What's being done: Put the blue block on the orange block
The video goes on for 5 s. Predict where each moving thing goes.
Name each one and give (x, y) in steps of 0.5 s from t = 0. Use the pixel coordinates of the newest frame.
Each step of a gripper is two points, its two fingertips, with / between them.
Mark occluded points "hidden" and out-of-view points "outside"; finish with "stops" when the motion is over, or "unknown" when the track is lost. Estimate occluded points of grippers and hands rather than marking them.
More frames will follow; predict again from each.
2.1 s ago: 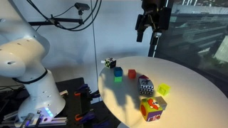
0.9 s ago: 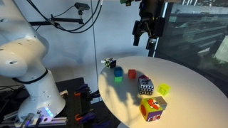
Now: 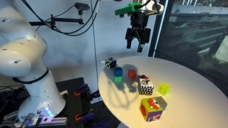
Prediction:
gripper: (138, 52)/(129, 49) (139, 52)/(130, 49) (135, 55)/(128, 50) (133, 56)/(126, 51) (133, 57)/(126, 51) (131, 58)/(124, 53) (128, 60)/(121, 55) (126, 63)/(120, 59) (123, 68)/(117, 63) (122, 71)/(116, 67) (120, 73)/(115, 68)

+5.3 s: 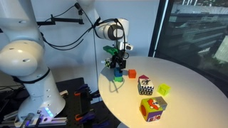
blue block: (118, 72) (118, 72) (119, 71) (123, 69) (127, 66) (129, 66) (130, 67) (131, 67) stops
gripper: (120, 73)/(114, 68) (119, 74)/(115, 71) (120, 72)/(117, 70) (123, 70)/(120, 68) (128, 68)/(125, 65) (130, 67)/(127, 65) (131, 67)/(128, 65) (133, 68)/(129, 66) stops

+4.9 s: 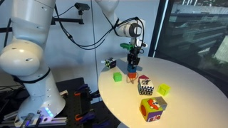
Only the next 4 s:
gripper: (133, 69)/(129, 67) (134, 69)/(129, 65) (132, 67)/(126, 63) (129, 64)/(123, 60) (126, 62)/(120, 58) (123, 60)/(117, 56) (121, 56)/(115, 52) (120, 51)/(115, 47) (115, 47)/(111, 44)

